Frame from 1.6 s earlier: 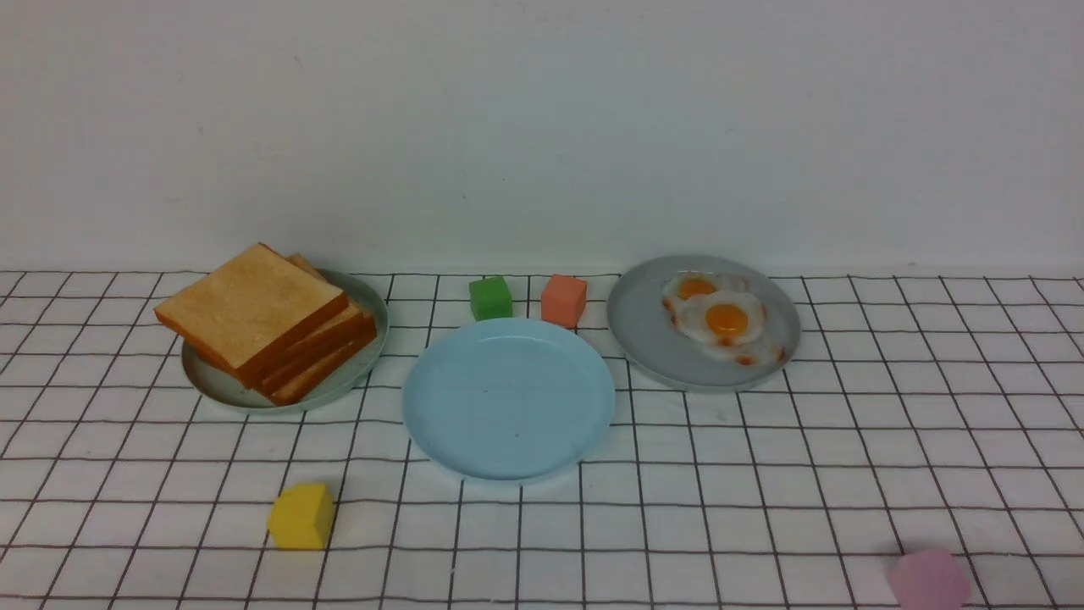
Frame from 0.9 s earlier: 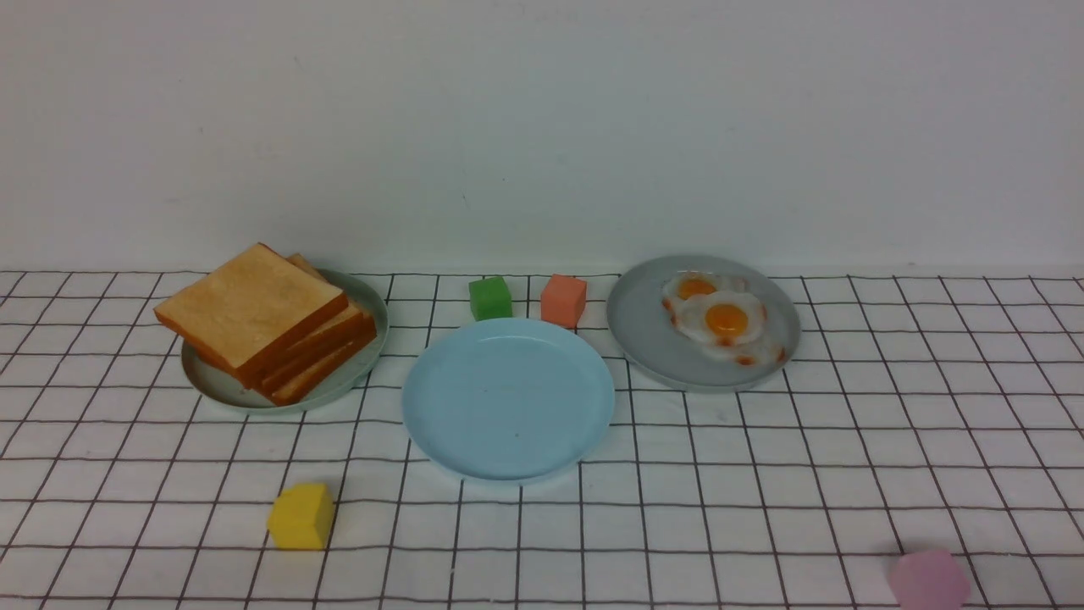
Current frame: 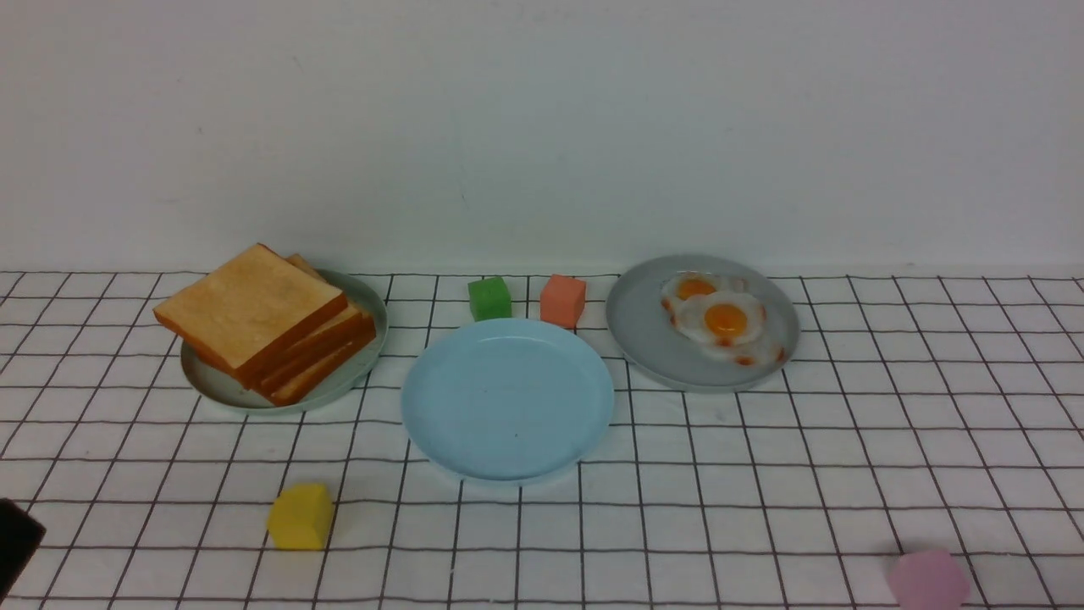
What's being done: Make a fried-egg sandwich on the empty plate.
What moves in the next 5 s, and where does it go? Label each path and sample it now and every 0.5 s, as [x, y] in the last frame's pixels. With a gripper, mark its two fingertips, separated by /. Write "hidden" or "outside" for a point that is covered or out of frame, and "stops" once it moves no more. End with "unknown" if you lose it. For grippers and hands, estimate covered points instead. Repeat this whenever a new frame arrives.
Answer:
toast slice: [251, 310] [251, 310] [250, 311] [250, 314] [249, 316] [295, 315] [353, 312] [453, 366] [509, 402] [518, 408] [518, 408]
robot's left gripper: outside/[8, 524] [117, 459]/[158, 450] [316, 403]/[316, 403] [300, 321]/[307, 322] [279, 311]/[319, 330] [296, 314]/[303, 317] [371, 259]/[375, 261] [560, 369]/[563, 371] [542, 359]/[591, 385] [481, 158]/[482, 158] [204, 459]/[204, 459]
robot's right gripper: outside outside outside outside outside outside outside outside outside [899, 397]/[913, 391] [785, 301]/[816, 301]

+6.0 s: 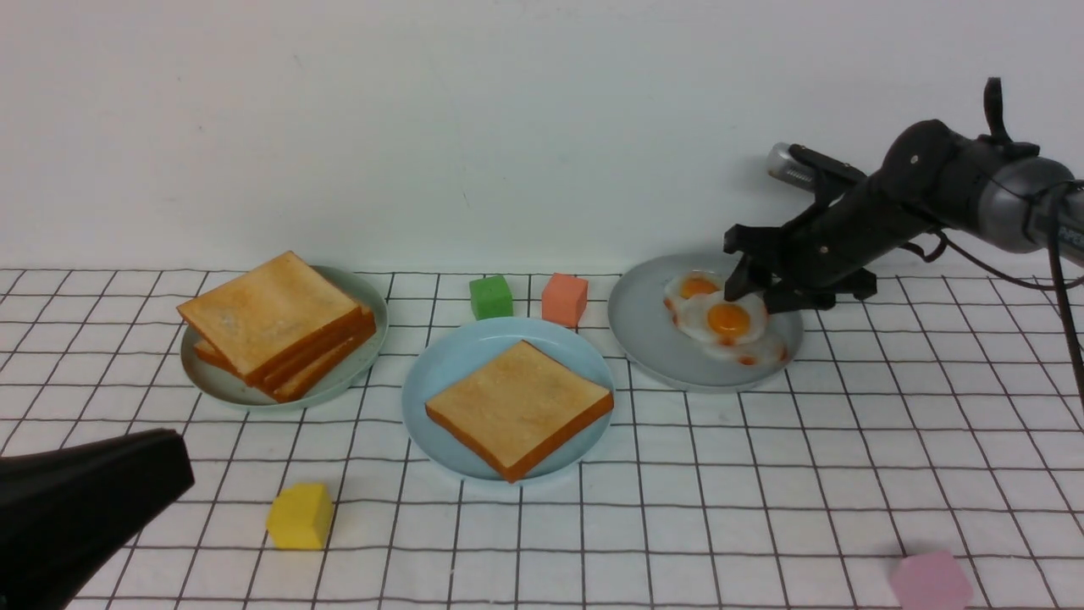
fried egg: [722, 319] [717, 317] [718, 310] [658, 285] [547, 331] [505, 377] [510, 388] [515, 396] stops
robot's left gripper: [176, 459]/[176, 459] [179, 461]/[179, 461] [179, 462]/[179, 462] [177, 470]/[178, 471] [177, 472]/[178, 472] [176, 474]/[179, 475] [207, 522]/[210, 524] [307, 412]/[307, 412] [269, 334]/[269, 334] [263, 322]/[299, 340] [272, 339]/[303, 356]
robot's right gripper: [728, 293]/[764, 304] [725, 295]/[757, 306] [734, 292]/[745, 296] [722, 226]/[730, 229] [533, 316]/[540, 319] [531, 352]/[538, 356] [576, 327]/[613, 343] [773, 294]/[774, 294] [956, 429]/[959, 427] [985, 445]/[989, 442] [982, 450]/[986, 447]

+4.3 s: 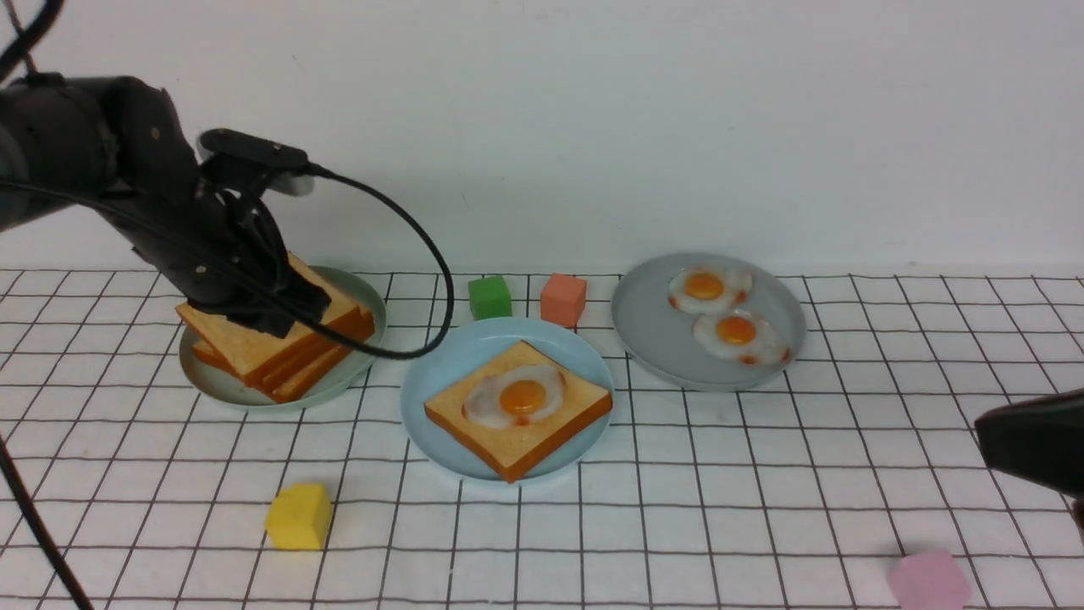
toast slice: [271, 317] [271, 317] [266, 319] [298, 259] [512, 364] [513, 378] stops
robot's left gripper: [270, 321]/[283, 325] [267, 332]/[310, 356] [286, 346]/[289, 347] [327, 270]/[329, 271] [525, 376]/[527, 378] [529, 394]/[531, 396] [527, 394]/[555, 417] [512, 241]/[512, 241] [194, 445]/[194, 445] outside outside
robot's right gripper: [988, 439]/[992, 437] [982, 449]/[986, 447] [981, 450]/[986, 447] [1007, 441]/[1013, 437] [1043, 480]/[1049, 476] [1043, 478]/[1050, 472] [1041, 475]/[1050, 470] [1065, 494]/[1075, 488] outside outside outside

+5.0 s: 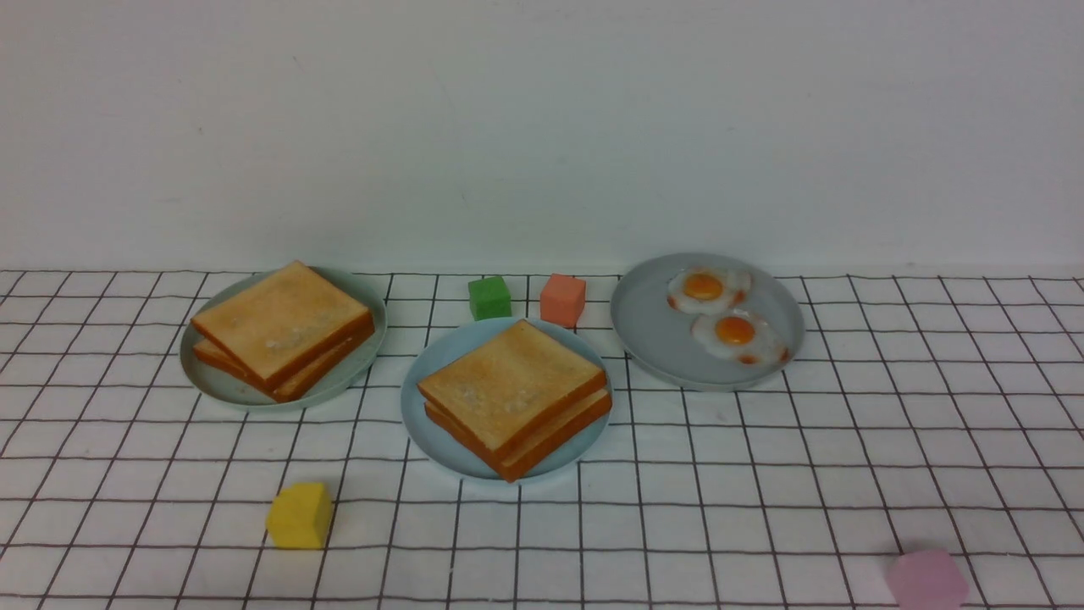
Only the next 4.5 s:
robot's left gripper: outside outside outside outside outside [69, 563]/[69, 563] outside stops

